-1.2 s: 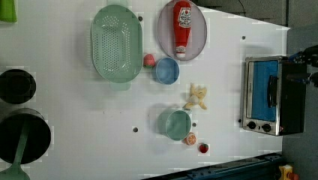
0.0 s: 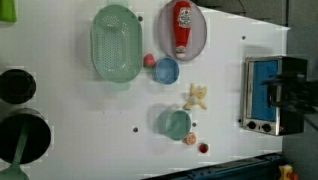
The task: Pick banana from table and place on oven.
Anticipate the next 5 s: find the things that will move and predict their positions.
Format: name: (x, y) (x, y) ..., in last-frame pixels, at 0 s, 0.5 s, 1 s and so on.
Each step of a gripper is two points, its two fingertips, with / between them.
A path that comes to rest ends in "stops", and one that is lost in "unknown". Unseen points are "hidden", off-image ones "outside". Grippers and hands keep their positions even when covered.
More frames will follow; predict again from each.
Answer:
peeled toy banana: (196, 97) (196, 97) (196, 97) (196, 97) (199, 96) (214, 90) (243, 90) (274, 94) (305, 97) (310, 97) (303, 96)
black robot gripper: (261, 83)/(271, 104) (237, 86)/(247, 105) (212, 89)/(223, 106) (190, 93)/(201, 107) (190, 97)/(199, 105) (205, 92)/(215, 99) (234, 92)/(244, 99) (266, 94)/(276, 101) (299, 97)/(307, 104) outside outside

